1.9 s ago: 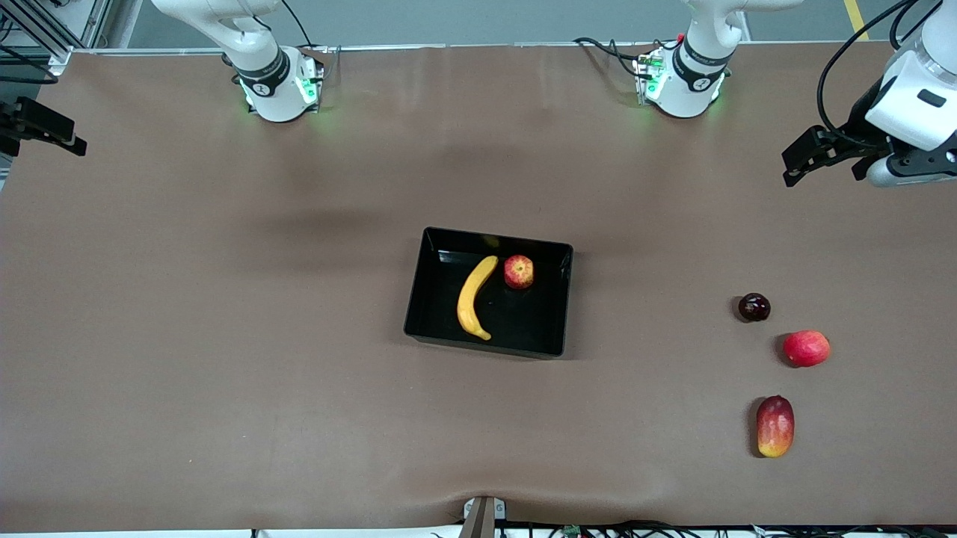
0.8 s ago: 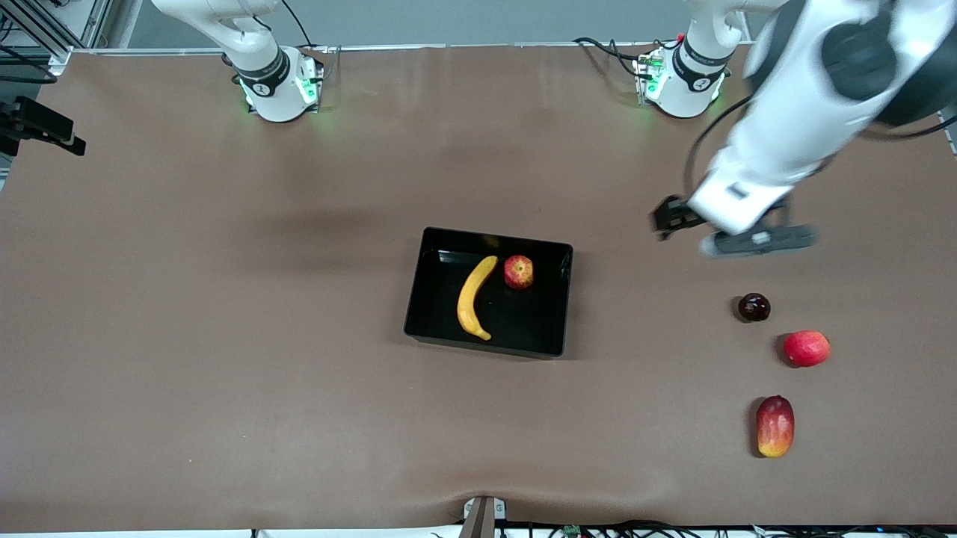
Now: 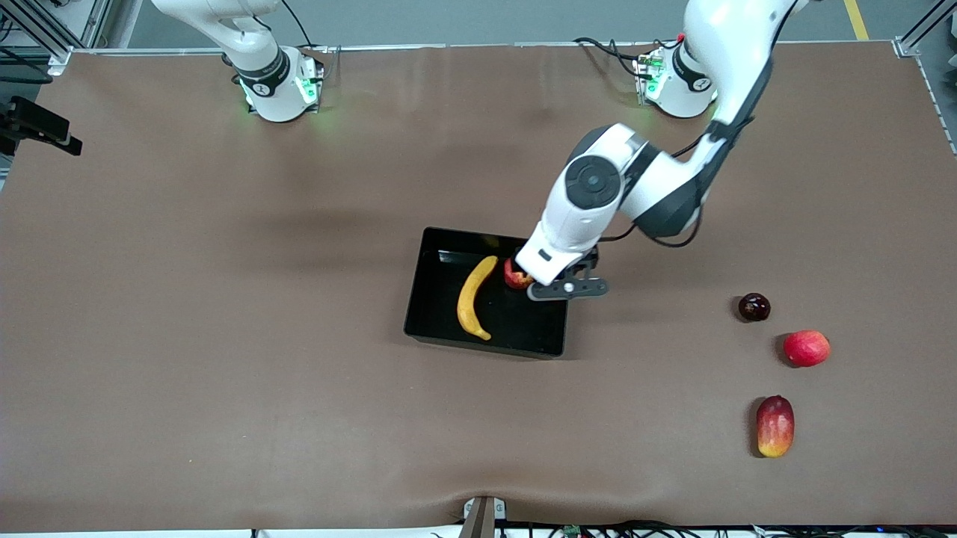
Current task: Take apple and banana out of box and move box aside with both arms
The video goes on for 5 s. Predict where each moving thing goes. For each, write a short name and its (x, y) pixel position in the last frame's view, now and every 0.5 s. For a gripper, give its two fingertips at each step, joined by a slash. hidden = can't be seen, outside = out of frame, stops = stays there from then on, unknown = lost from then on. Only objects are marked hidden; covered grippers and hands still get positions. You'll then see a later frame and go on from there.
small red-yellow apple: (519, 271) (519, 271) (519, 271) (519, 274) (543, 295) (605, 336) (679, 352) (696, 345) stops
robot's left gripper: (526, 272)/(571, 270) (505, 276)/(546, 275) (501, 273)/(541, 272) (506, 273)/(533, 273) (511, 296)/(539, 295) (586, 336)/(617, 332) (666, 351)/(698, 353) (685, 343)/(713, 346) (685, 339)/(713, 344) (687, 345)/(732, 353) (627, 327)/(675, 336)
robot's right gripper: (16, 149)/(78, 149) (15, 148)/(78, 148) (4, 147)/(66, 149) outside/(60, 156) outside/(58, 159) outside/(61, 158) (8, 157)/(70, 159) (22, 159)/(85, 159) stops

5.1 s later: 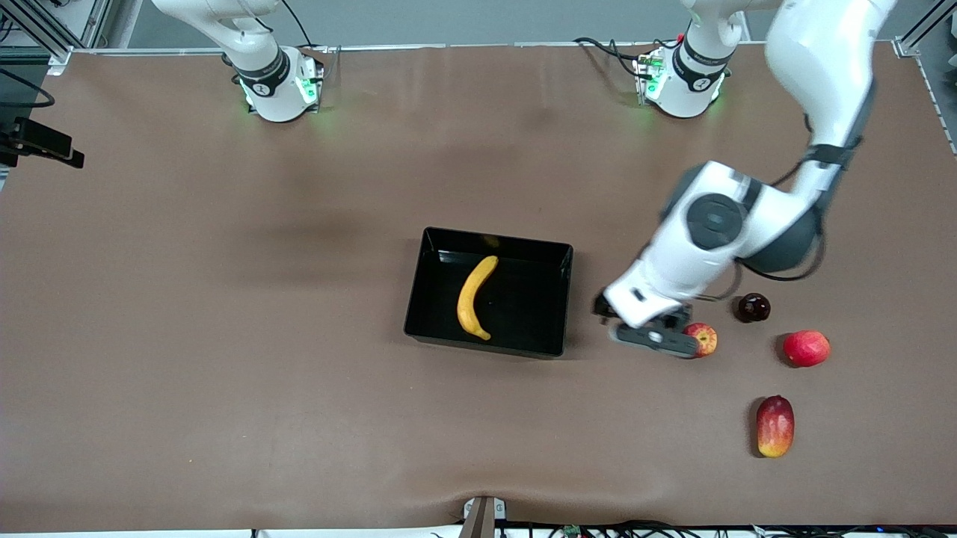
yellow banana: (474, 297) (474, 297) (474, 297) (474, 297) (474, 297) (475, 299) (499, 314) (545, 341) (617, 363) (691, 386) (728, 396)
robot's left gripper: (604, 320)/(651, 330) (503, 292)/(546, 303) (461, 289)/(500, 300) (456, 287)/(493, 297) (453, 288)/(488, 297) (460, 297)/(475, 300) (458, 294)/(475, 297) (516, 334)/(535, 334) (604, 369)/(623, 370) (685, 377)/(703, 385) (722, 374)/(738, 384)
robot's right gripper: (18, 160)/(80, 161) (19, 161)/(81, 162) (29, 169)/(89, 170) (44, 175)/(100, 177) (86, 199)/(136, 203) (128, 205)/(173, 213) (178, 212)/(224, 217) (260, 250)/(304, 257) (348, 277)/(388, 287) (406, 283)/(441, 294) (406, 284)/(415, 287)

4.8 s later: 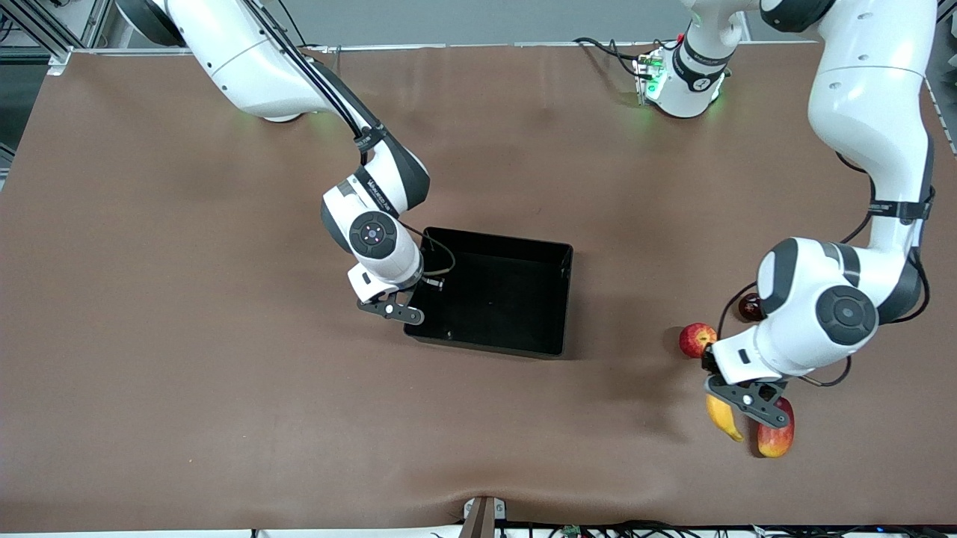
black rectangular box: (489, 293) (450, 290) (412, 287) (331, 279) (249, 271) (198, 270) (195, 279) (193, 286) stops
robot's left gripper: (711, 377)/(728, 387) (714, 374)/(729, 384) (711, 379)/(725, 389) (712, 380)/(731, 393) (728, 372)/(771, 397) (725, 345)/(777, 360) (742, 302)/(800, 310) (781, 271)/(845, 276) (799, 262)/(867, 266) (806, 217)/(876, 219) (796, 174)/(864, 176)
robot's right gripper: (406, 286)/(430, 292) (403, 285)/(405, 285) (332, 275)/(334, 276) (235, 265)/(237, 265) (134, 271)/(136, 270) (131, 287)/(133, 286) (126, 292)/(129, 292) (112, 293)/(132, 291) (20, 303)/(71, 291) outside/(24, 224) outside/(59, 163)

